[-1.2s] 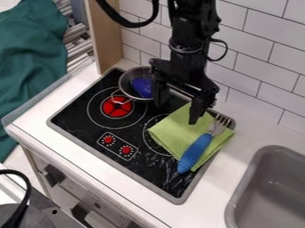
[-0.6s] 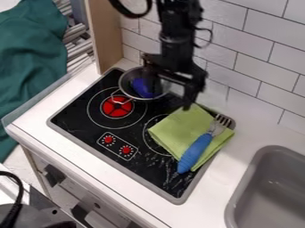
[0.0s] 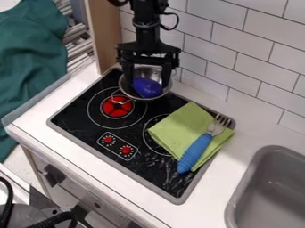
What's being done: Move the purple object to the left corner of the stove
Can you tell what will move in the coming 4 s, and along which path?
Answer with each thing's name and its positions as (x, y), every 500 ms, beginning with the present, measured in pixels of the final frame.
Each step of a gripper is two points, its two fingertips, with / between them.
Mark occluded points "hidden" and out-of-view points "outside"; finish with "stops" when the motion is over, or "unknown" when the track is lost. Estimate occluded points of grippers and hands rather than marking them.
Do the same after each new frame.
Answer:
purple toy eggplant: (147, 88) (147, 88) (153, 89) (155, 91) (129, 87) (97, 82) (67, 88) (68, 108) (71, 113)
black robot gripper: (129, 84)/(165, 88) (130, 85)/(163, 85) (138, 90)/(169, 90) (141, 94)/(169, 93) (117, 90)/(143, 92) (86, 85)/(112, 91) (58, 89)/(83, 98) (59, 109)/(83, 118) (57, 108)/(85, 119)

